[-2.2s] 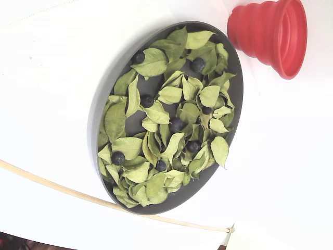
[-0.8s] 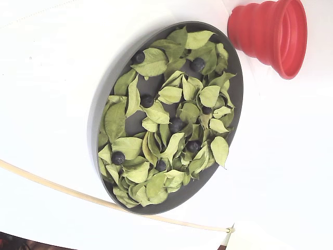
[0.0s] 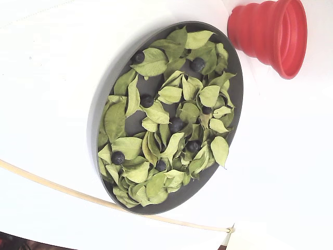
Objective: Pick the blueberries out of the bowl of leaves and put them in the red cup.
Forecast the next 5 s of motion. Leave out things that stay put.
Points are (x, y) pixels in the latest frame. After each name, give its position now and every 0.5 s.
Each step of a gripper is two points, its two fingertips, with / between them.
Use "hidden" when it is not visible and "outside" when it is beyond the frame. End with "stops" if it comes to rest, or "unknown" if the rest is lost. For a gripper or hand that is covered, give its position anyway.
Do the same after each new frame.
gripper: outside outside outside outside outside outside (246, 245)/(246, 242) (233, 227)/(231, 225) (214, 216)/(211, 214) (199, 204)/(195, 202) (192, 200)/(188, 198)

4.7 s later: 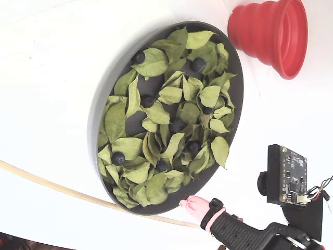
gripper: (197, 200)/(193, 198) (185, 199)/(181, 197) (180, 193)/(175, 191) (169, 188)/(163, 186) (155, 187)/(149, 185) (145, 186)/(139, 184) (141, 176)/(135, 173) (134, 171)/(128, 168) (130, 168)/(124, 164) (130, 165)/(123, 161) (128, 163)/(121, 159)

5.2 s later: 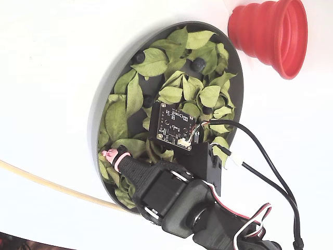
gripper: (126, 165)/(120, 161) (122, 163)/(117, 160) (122, 164)/(119, 162) (135, 162)/(132, 160) (151, 163)/(149, 161) (173, 160)/(170, 159) (197, 156)/(194, 154) (232, 137)/(230, 135) (254, 121)/(252, 119) (271, 105)/(269, 103) (286, 96)/(285, 93)

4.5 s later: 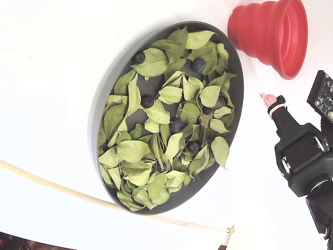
gripper: (272, 105)/(271, 103) (286, 95)/(285, 93) (293, 85)/(292, 83) (300, 74)/(299, 71) (304, 66)/(303, 63) (306, 62)/(305, 54) (301, 63)/(299, 54) (307, 69)/(305, 60) (301, 77)/(299, 69) (280, 78)/(277, 70) (272, 81)/(269, 73)

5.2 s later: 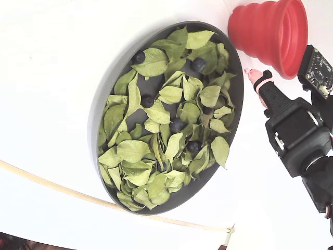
gripper: (260, 83)/(256, 76) (260, 85)/(256, 78) (258, 87)/(254, 81) (239, 91)/(235, 85) (222, 90)/(217, 84) (215, 86)/(210, 80) (213, 78)/(208, 71) (211, 70)/(206, 63) (207, 69)/(202, 63) (202, 71)/(196, 65) (203, 70)/(199, 65)

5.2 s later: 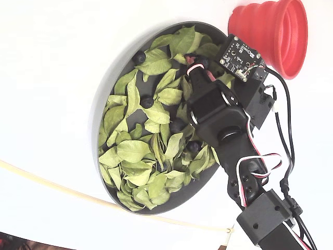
dark blueberry: (201, 63) (202, 63) (210, 60) (217, 61) (225, 64) (241, 68) (260, 69) (281, 66) (303, 64) (315, 62) (312, 63)
gripper: (203, 71)/(199, 66) (201, 72)/(199, 69) (209, 67)/(206, 64) (219, 66)/(217, 64) (225, 71)/(223, 69) (244, 75)/(242, 72) (261, 79)/(259, 76) (269, 86)/(268, 83) (294, 75)/(292, 72) (322, 68)/(321, 64) (311, 66)/(310, 63)

